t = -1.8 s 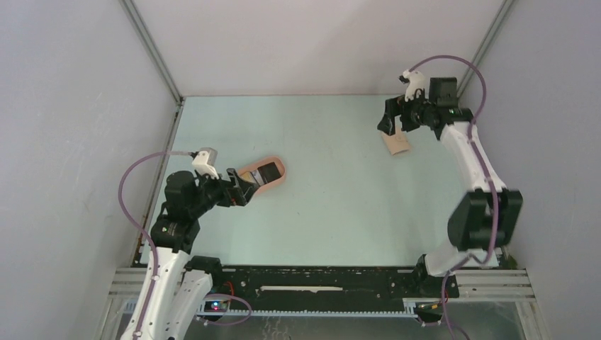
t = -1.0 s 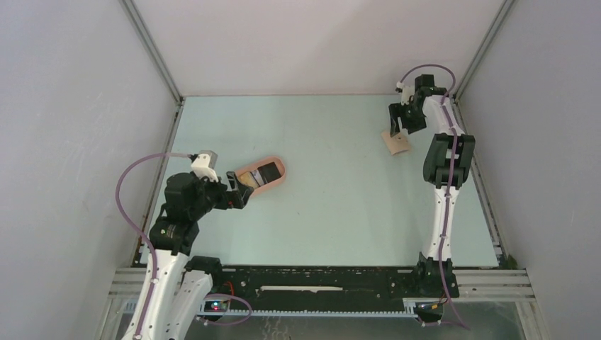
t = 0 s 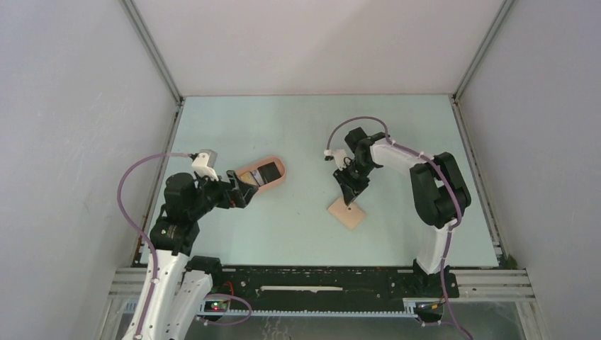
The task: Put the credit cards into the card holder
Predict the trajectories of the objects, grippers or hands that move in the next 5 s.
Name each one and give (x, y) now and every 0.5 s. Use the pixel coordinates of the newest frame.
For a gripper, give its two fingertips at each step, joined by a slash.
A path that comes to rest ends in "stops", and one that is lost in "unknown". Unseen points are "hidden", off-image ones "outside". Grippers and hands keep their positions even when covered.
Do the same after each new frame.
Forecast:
robot's left gripper: (235, 186)/(256, 187) (280, 198)/(296, 201) (308, 207)/(316, 208) (320, 211)/(326, 211) (330, 210)/(335, 210) (332, 210)/(337, 210) (332, 205)/(338, 205) (318, 210)/(330, 211) (314, 204)/(324, 206) (333, 211)/(342, 214) (333, 213)/(345, 216)
robot's right gripper: (348, 202)/(351, 199) (347, 202)/(349, 186) (354, 216)/(348, 202) (351, 213)/(347, 206) (349, 211)/(349, 211) (347, 217)/(347, 217) (351, 212)/(351, 212) (348, 208)/(348, 208) (355, 209)/(355, 209) stops

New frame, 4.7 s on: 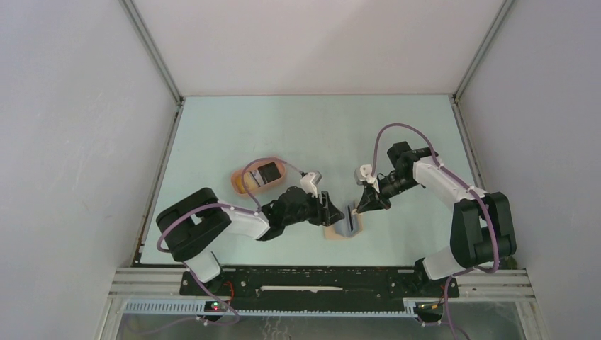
tan card holder: (343, 224) (343, 224) (343, 224) (343, 224) (344, 224) (345, 224) (349, 224) (353, 224) stops
robot's left gripper: (333, 213)/(343, 215) (332, 213)/(345, 216) (326, 210)/(340, 212) (337, 210)/(349, 213) (338, 212)/(351, 216) (339, 213)/(352, 216) (337, 213)/(351, 217) (337, 211)/(352, 215) (333, 207)/(347, 212) (311, 188)/(327, 197) (308, 188)/(323, 197)
robot's right gripper: (357, 210)/(357, 210) (356, 211)/(356, 211) (356, 211)/(356, 211) (357, 211)/(357, 211) (357, 211)/(357, 211) (358, 211)/(358, 211) (362, 211)/(362, 210) (369, 216)/(366, 204) (375, 213)/(372, 191) (364, 211)/(372, 189) (362, 208)/(363, 208)

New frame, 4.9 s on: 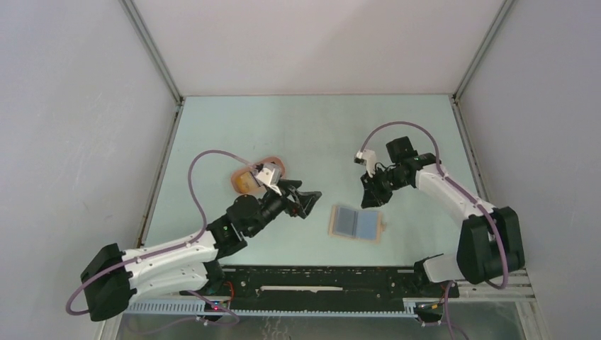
robot's left gripper: (303, 183)/(320, 192) (327, 224)/(333, 227) (337, 222)/(345, 225) (341, 222)/(350, 224) (348, 223)/(357, 225) (361, 224)/(369, 226) (368, 224)/(376, 228) (347, 186)/(359, 198) (267, 166)/(286, 168) (246, 179)/(260, 176) (242, 180)/(255, 176)
robot's right gripper: (362, 206)/(363, 204) (364, 221)/(364, 221) (364, 221)/(364, 221) (364, 221)/(364, 221) (362, 217)/(363, 217) (370, 203)/(372, 201) (368, 202)/(371, 201) (370, 192)/(373, 189) (362, 180)/(365, 173) (360, 186)/(363, 180) (361, 187)/(363, 181)

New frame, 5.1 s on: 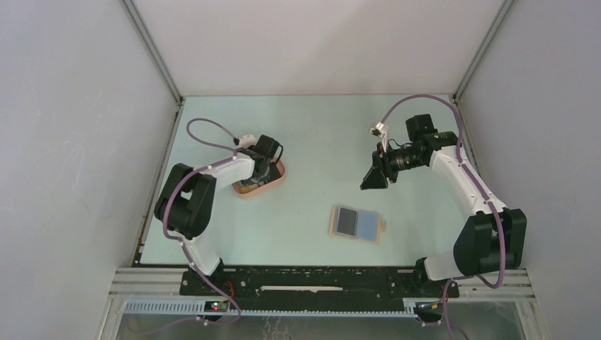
pink oval card tray: (259, 178) (256, 180) (252, 183) (250, 184) (250, 184) (250, 184) (250, 184) (250, 184) (260, 183) (277, 182) (286, 182)
black credit card: (269, 174) (267, 176) (263, 178) (261, 179) (260, 179) (260, 179) (260, 179) (260, 179) (271, 179) (287, 180) (296, 181)
robot's left gripper: (241, 183)/(255, 178) (238, 184)/(250, 180) (230, 183)/(241, 180) (226, 182)/(235, 179) (227, 184)/(238, 181) (231, 187)/(244, 184) (232, 187)/(243, 185) (261, 171)/(261, 171) (277, 176)/(277, 176) (311, 186)/(311, 186) (293, 160)/(300, 162)

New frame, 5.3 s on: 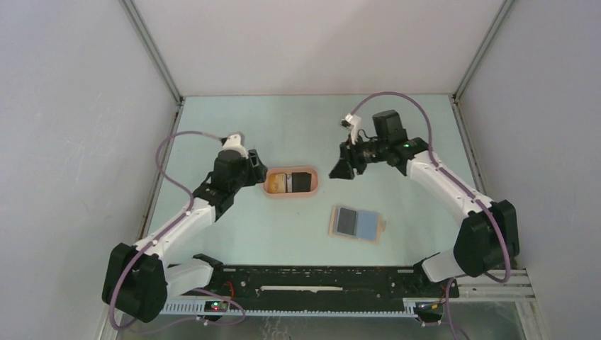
robot's left gripper: (253, 171)/(267, 169) (251, 176)/(262, 172) (259, 181)/(264, 179) (262, 184)/(264, 184) stops
robot's right gripper: (330, 176)/(335, 170) (281, 165)/(291, 164) (278, 178)/(288, 179) (274, 179)/(284, 181) (273, 175)/(282, 179) (267, 176)/(274, 179) (270, 183)/(279, 186) (271, 179)/(278, 182) (276, 179)/(282, 182) (282, 178)/(286, 181) (288, 180)/(288, 180)

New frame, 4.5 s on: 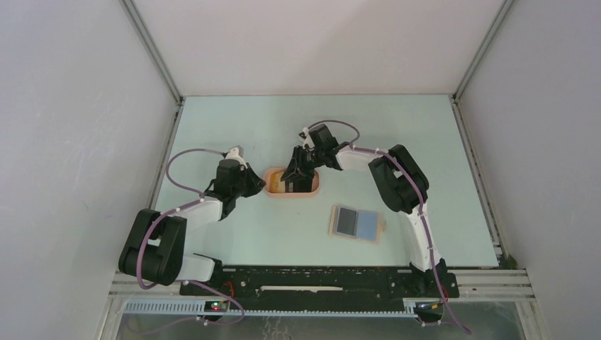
black credit card: (302, 182) (297, 179) (298, 174) (320, 180) (344, 199) (347, 199) (347, 200) (347, 210) (347, 215) (352, 215) (359, 211)
robot's left gripper: (264, 183)/(264, 183) (264, 183)/(264, 183) (259, 185)/(265, 183) (265, 178)/(277, 177) (314, 204)/(323, 216) (332, 202)/(337, 213) (348, 204)/(348, 204) (345, 214)/(345, 214) (344, 220)/(344, 220) (324, 207)/(329, 215) (312, 203)/(321, 212)
robot's right gripper: (283, 179)/(286, 181) (288, 179)/(288, 179) (295, 177)/(295, 177) (320, 173)/(320, 173) (350, 198)/(350, 198) (351, 199)/(351, 199) (351, 198)/(351, 198) (354, 205)/(353, 196) (355, 206)/(355, 206) (360, 200)/(360, 200) (377, 202)/(377, 202)

